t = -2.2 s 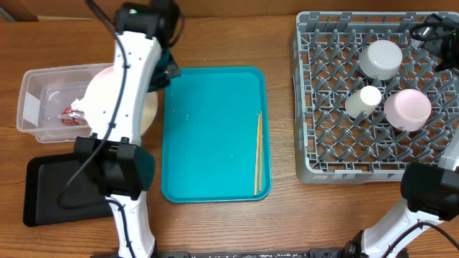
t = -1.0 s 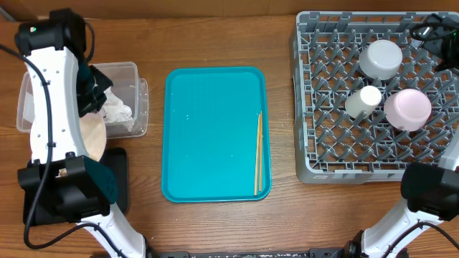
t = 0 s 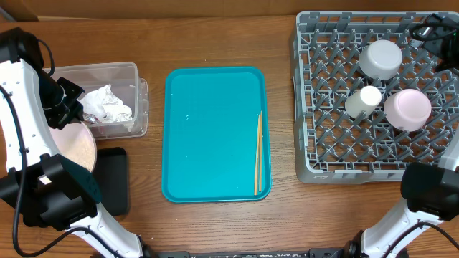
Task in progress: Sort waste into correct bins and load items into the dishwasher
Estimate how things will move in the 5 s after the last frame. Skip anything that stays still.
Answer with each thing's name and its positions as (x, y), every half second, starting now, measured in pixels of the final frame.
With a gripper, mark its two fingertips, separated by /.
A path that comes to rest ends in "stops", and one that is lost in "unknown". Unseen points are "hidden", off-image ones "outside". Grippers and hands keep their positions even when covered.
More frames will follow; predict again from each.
pink plate: (62, 148) (68, 150) (77, 151) (76, 154) (78, 153) (81, 151) (81, 150) (82, 149) (85, 148) (88, 153) (91, 154)
white rice: (75, 156) (79, 162) (85, 165) (80, 167) (80, 167) (83, 166) (83, 169) (81, 174) (83, 176) (85, 178) (86, 179)
brown food scrap: hidden hidden (87, 175) (83, 177) (84, 177) (85, 176) (82, 181) (78, 194) hidden hidden (67, 205)
robot's left gripper: (83, 122)/(83, 122) (87, 126)/(87, 126) (94, 122)/(94, 121) (89, 123)/(89, 123) (90, 120)/(90, 120) (91, 118)/(91, 117) (86, 118)/(86, 118) (83, 117)/(83, 117) (85, 115)/(85, 114) (81, 125)/(81, 125) (78, 123)/(78, 123)

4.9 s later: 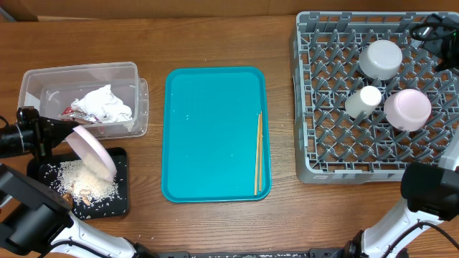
pink plate: (90, 153) (93, 155) (98, 158) (98, 153) (96, 150) (94, 148) (92, 150) (103, 147) (140, 125) (188, 104) (194, 118)
robot's left gripper: (79, 124)/(79, 124) (76, 128)/(76, 128) (79, 133)/(79, 133) (77, 129)/(77, 129) (74, 126)/(74, 126) (67, 123)/(67, 123) (71, 131)/(71, 131) (83, 127)/(83, 127) (163, 94)/(163, 94) (221, 96)/(222, 96) (221, 115)/(222, 114)

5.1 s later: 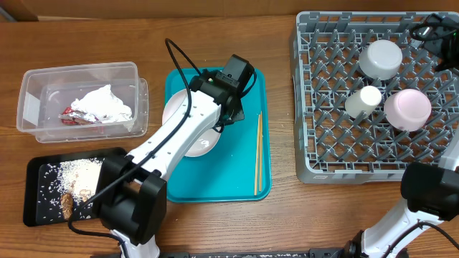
pink plate: (193, 123) (195, 135) (198, 140) (199, 142) (199, 142) (198, 142) stops
robot's left gripper: (220, 117)/(221, 117) (211, 120)/(226, 118) (214, 112)/(239, 109) (237, 109)/(237, 109) (238, 132)/(238, 132) (233, 136)/(234, 136) (227, 135)/(227, 135) (226, 117)/(240, 117) (240, 121)/(253, 121) (215, 126)/(216, 126) (218, 143)/(218, 143)

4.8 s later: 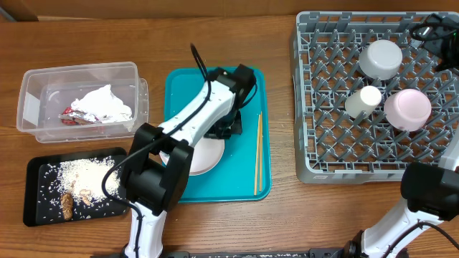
pink plate: (192, 144) (200, 143) (202, 143) (202, 143) (202, 143) (202, 143) (202, 143) (202, 143) (199, 143) stops
robot's left gripper: (217, 138)/(217, 138) (225, 134)/(225, 134) (213, 128)/(213, 128) (198, 122)/(198, 122) (227, 114)/(227, 114) (242, 133)/(242, 133) (237, 130)/(237, 130) (238, 130)/(238, 130) (234, 134)/(234, 134) (230, 127)/(233, 127) (228, 115)/(262, 116)

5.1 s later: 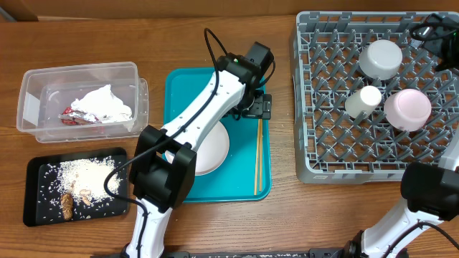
robot's left gripper: (227, 114)/(261, 114) (165, 67)/(200, 56) (121, 68)/(153, 50) (111, 69)/(143, 50) stops
robot's right gripper: (416, 43)/(455, 66) (416, 43)/(456, 66) (416, 43)/(455, 66) (418, 32)/(457, 55) (357, 30)/(384, 52) (263, 67)/(301, 72) (262, 90)/(286, 93) (238, 119)/(264, 118) (241, 140)/(266, 138) (241, 140)/(255, 139) (244, 145)/(258, 144)

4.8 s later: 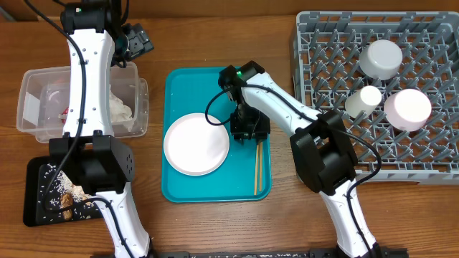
wooden chopstick: (257, 155) (257, 155) (257, 155) (256, 155) (253, 154) (246, 151) (275, 104) (328, 53) (333, 47) hidden hidden
robot's right gripper: (244, 144)/(257, 144) (244, 146)/(258, 145) (244, 146)/(258, 145) (245, 148)/(261, 147) (241, 145)/(257, 144) (244, 140)/(244, 140) (260, 113)/(260, 113) (332, 42)/(332, 42) (334, 38)/(334, 38) (318, 46)/(333, 49) (301, 63)/(320, 67)

